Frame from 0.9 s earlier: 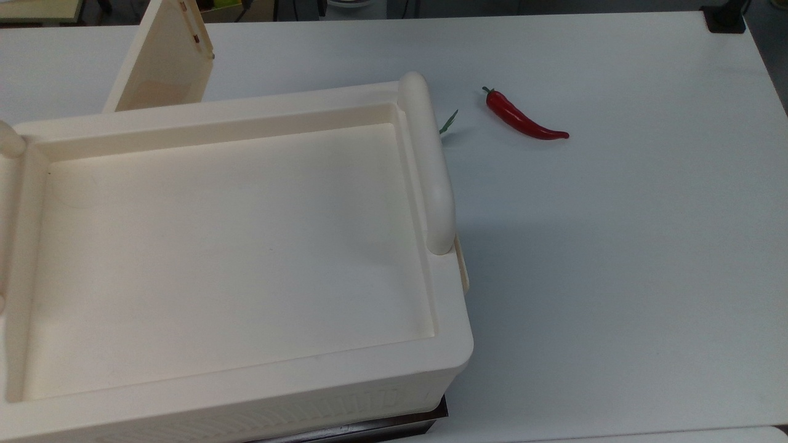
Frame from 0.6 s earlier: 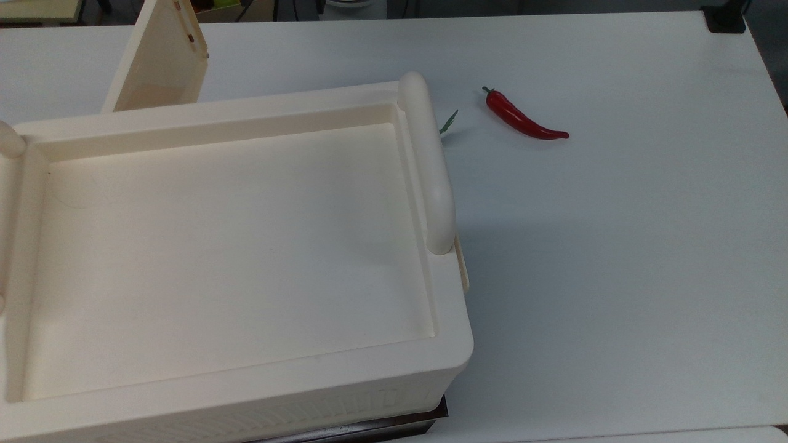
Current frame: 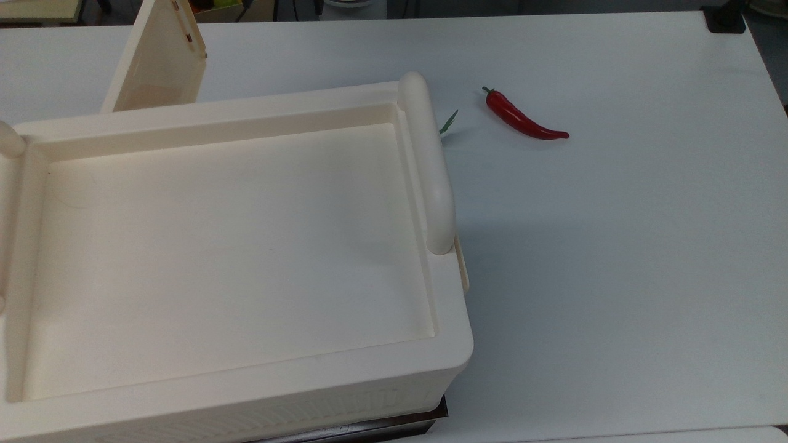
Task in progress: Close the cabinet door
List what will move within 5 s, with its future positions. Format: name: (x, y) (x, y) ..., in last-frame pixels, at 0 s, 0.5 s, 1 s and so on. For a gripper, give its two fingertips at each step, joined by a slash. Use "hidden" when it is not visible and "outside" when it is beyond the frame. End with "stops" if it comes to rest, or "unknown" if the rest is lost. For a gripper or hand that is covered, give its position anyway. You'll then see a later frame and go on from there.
cream cabinet door: (158, 80) (157, 80) (156, 80) (155, 80) (154, 80) (154, 80) (179, 84) (220, 97) hidden hidden hidden
black robot gripper: outside outside outside outside (89, 41)/(97, 38) (111, 47)/(119, 44) (164, 55)/(173, 51) (233, 80)/(242, 76) (273, 113)/(282, 111) (283, 125)/(292, 124) (285, 84)/(293, 83)

